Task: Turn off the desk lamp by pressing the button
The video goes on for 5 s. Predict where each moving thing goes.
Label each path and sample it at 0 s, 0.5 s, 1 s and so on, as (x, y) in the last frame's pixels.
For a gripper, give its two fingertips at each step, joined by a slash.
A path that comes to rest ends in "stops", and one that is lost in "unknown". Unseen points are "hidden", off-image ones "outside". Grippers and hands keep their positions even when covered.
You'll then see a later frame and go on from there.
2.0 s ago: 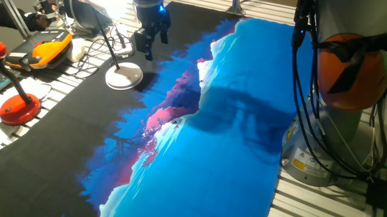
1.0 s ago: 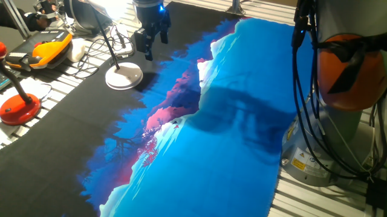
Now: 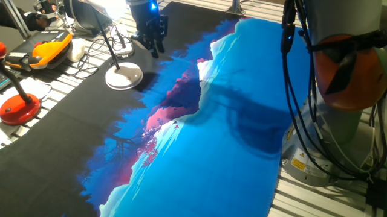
gripper: (156, 57)/(162, 52) (159, 55)/(159, 55) (159, 55)/(159, 55) (159, 55)/(159, 55) (159, 55)/(159, 55) (159, 55)/(159, 55) (158, 55)/(158, 55) (158, 54)/(158, 54) (158, 54)/(158, 54) (158, 54)/(158, 54) (154, 56)/(154, 56)

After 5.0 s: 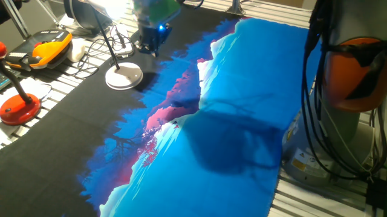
gripper: (157, 54)/(157, 54) (149, 62)/(149, 62) (145, 72)/(145, 72) (143, 74)/(143, 74) (142, 74)/(142, 74) (142, 74)/(142, 74) (142, 74)/(142, 74) (142, 74)/(142, 74) (141, 77)/(141, 77) stops

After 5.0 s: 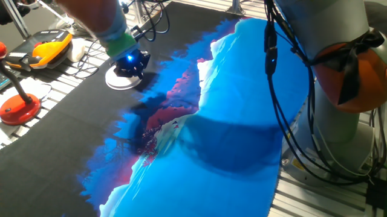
gripper: (141, 77)/(141, 77) (141, 78)/(141, 78) (141, 78)/(141, 78) (141, 78)/(141, 78) (141, 78)/(141, 78) (141, 78)/(141, 78) (137, 81)/(137, 81) (128, 88)/(128, 88) (123, 88)/(123, 88) (120, 86)/(120, 86) (123, 84)/(123, 84)

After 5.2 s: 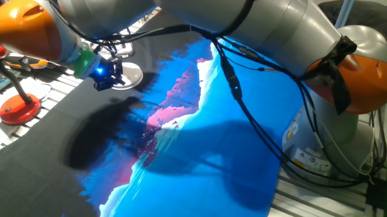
gripper: (123, 84)/(123, 84) (125, 83)/(125, 83) (126, 81)/(126, 81) (128, 79)/(128, 79) stops

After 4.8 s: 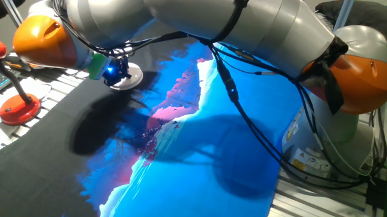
gripper: (130, 77)/(130, 77) (130, 77)/(130, 77) (128, 77)/(128, 77) (129, 81)/(129, 81) (134, 82)/(134, 82) (135, 83)/(135, 83) stops

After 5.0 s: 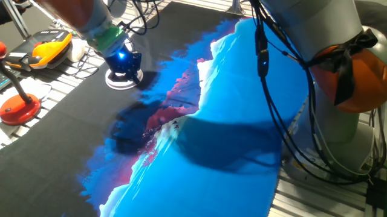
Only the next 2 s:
gripper: (137, 83)/(137, 83) (141, 79)/(141, 79) (158, 64)/(158, 64) (160, 56)/(160, 56) (157, 57)/(157, 57)

